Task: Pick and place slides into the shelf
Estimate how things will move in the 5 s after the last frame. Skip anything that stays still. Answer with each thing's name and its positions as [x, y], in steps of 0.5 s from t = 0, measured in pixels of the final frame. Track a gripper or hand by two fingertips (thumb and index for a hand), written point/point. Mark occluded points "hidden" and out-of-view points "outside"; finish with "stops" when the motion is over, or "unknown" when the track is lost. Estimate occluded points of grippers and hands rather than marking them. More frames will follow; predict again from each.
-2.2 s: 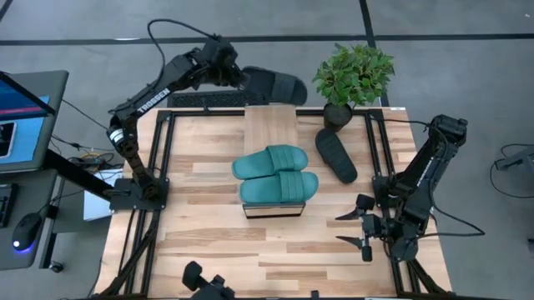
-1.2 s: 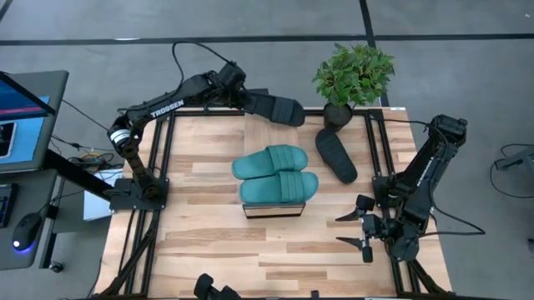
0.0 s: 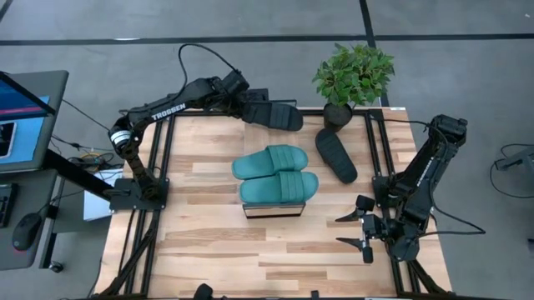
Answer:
robot's left gripper: [242, 111]/[242, 112] [240, 110]/[244, 112] [234, 102]/[239, 108] [236, 98]/[237, 103] [248, 116]/[248, 116] [255, 123]/[255, 123] [251, 120]/[251, 120] [217, 121]/[217, 121] [197, 154]/[197, 154] [197, 179]/[197, 179] [184, 182]/[184, 182]
robot's right gripper: [336, 238]/[335, 221] [336, 238]/[335, 221] [336, 238]/[335, 221] [333, 233]/[333, 216] [328, 229]/[328, 213] [328, 230]/[328, 214] [331, 235]/[330, 219] [326, 238]/[327, 222] [328, 248]/[326, 229] [342, 250]/[338, 231] [354, 210]/[351, 189]

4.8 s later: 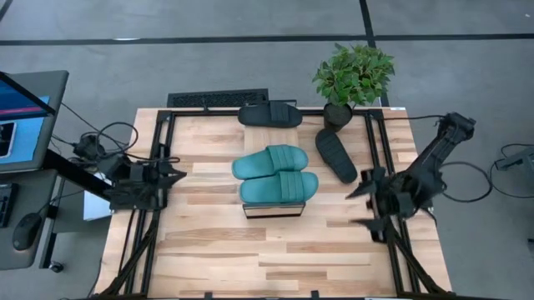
robot's left gripper: [187, 175]/[187, 175] [192, 186]/[192, 186] [195, 176]/[195, 176] [199, 178]/[199, 178] [198, 175]/[198, 175] [197, 180]/[197, 180] [183, 152]/[183, 152] [177, 141]/[177, 141] stops
robot's right gripper: [351, 222]/[347, 201] [362, 211]/[357, 190] [351, 178]/[349, 159] [346, 171]/[347, 152] [334, 151]/[343, 135] [356, 125]/[359, 123] [356, 127]/[356, 127] [330, 128]/[330, 128] [339, 152]/[339, 152] [350, 151]/[350, 151] [354, 155]/[357, 153]

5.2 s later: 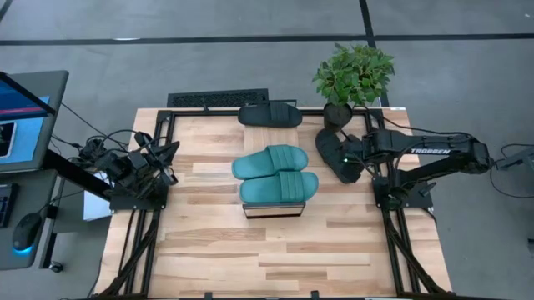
black slide sandal: [335, 156] [335, 156] [335, 156] [335, 156] [335, 156] [333, 156] [332, 157] [334, 160] [335, 163] [342, 167] [348, 171]
robot's right gripper: [355, 160]/[360, 153] [352, 172]/[358, 165] [342, 173]/[350, 165] [337, 177]/[346, 168] [340, 182]/[348, 172] [334, 183]/[342, 173] [335, 183]/[343, 174] [338, 179]/[341, 177] [344, 185]/[346, 184] [354, 191]/[356, 190] [364, 193]/[365, 193]

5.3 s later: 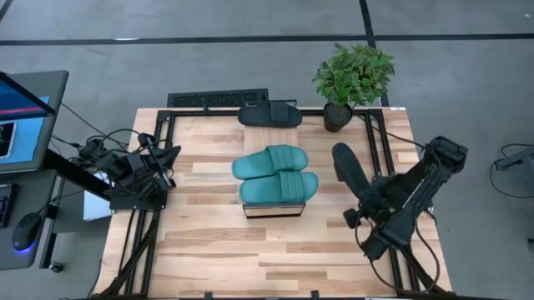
black slide sandal: [352, 173] [336, 166] [329, 136] [339, 106] [342, 89] [343, 64] [318, 43] [292, 50] [304, 64] [299, 76] [295, 81]
robot's left gripper: [181, 148]/[181, 148] [186, 153]/[186, 153] [189, 159]/[189, 159] [189, 159]/[189, 159] [189, 159]/[189, 159] [189, 159]/[189, 159] [189, 159]/[189, 159] [190, 160]/[190, 160] [190, 170]/[190, 170] [202, 176]/[202, 176] [232, 161]/[232, 161]
robot's right gripper: [361, 195]/[362, 195] [348, 191]/[348, 190] [341, 161]/[342, 161] [349, 137]/[349, 137] [356, 135]/[356, 135] [372, 103]/[372, 102] [351, 83]/[351, 83] [302, 83]/[302, 83] [309, 104]/[309, 103] [298, 111]/[298, 111] [296, 113]/[296, 113]

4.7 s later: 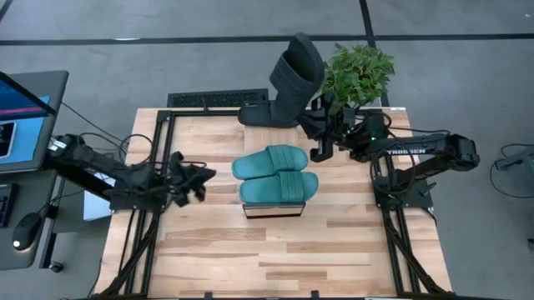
black slide sandal: [296, 78] [295, 83] [297, 85] [297, 85] [301, 83] [294, 81] [282, 79] [279, 82] [277, 84] [278, 80] [278, 74]
robot's left gripper: [216, 174]/[216, 174] [240, 153]/[240, 153] [256, 135]/[257, 135] [269, 130]/[272, 133] [267, 128]/[273, 130] [270, 126]/[275, 125] [268, 123]/[274, 122] [269, 123]/[274, 122] [269, 123]/[274, 121] [269, 114]/[270, 114] [268, 110]/[269, 110]
robot's right gripper: [297, 113]/[297, 113] [296, 116]/[296, 116] [297, 119]/[297, 119] [297, 119]/[297, 119] [298, 118]/[298, 118] [297, 116]/[297, 116] [284, 116]/[284, 116] [281, 121]/[281, 121] [280, 123]/[280, 123] [278, 124]/[278, 122] [274, 128]/[273, 117]

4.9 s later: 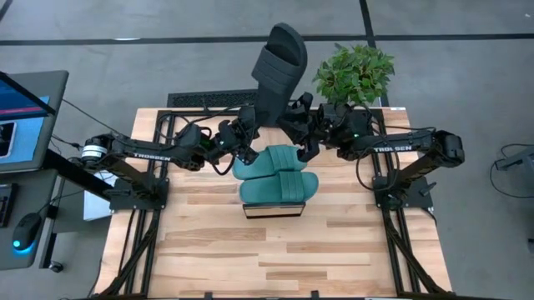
black slide sandal: [279, 75] [276, 71] [281, 72] [264, 83] [250, 100] [251, 115] [256, 121] [257, 122] [261, 125] [264, 128] [264, 130]
human hand: outside outside outside outside outside outside outside [180, 298]/[178, 291] [199, 296]/[196, 282] [209, 295]/[205, 278] [210, 296]/[206, 278]
robot's left gripper: [268, 111]/[269, 111] [267, 108]/[268, 108] [267, 106]/[268, 106] [248, 114]/[249, 114] [221, 132]/[221, 133] [227, 133]/[227, 135] [231, 142]/[230, 143] [227, 132]/[227, 134] [235, 133]/[234, 134] [238, 134]/[237, 135] [237, 138]/[236, 140]
robot's right gripper: [276, 125]/[275, 117] [271, 138]/[270, 120] [285, 150]/[283, 130] [304, 142]/[305, 123] [313, 135]/[317, 117] [315, 139]/[319, 122] [315, 141]/[319, 124] [324, 141]/[328, 124] stops

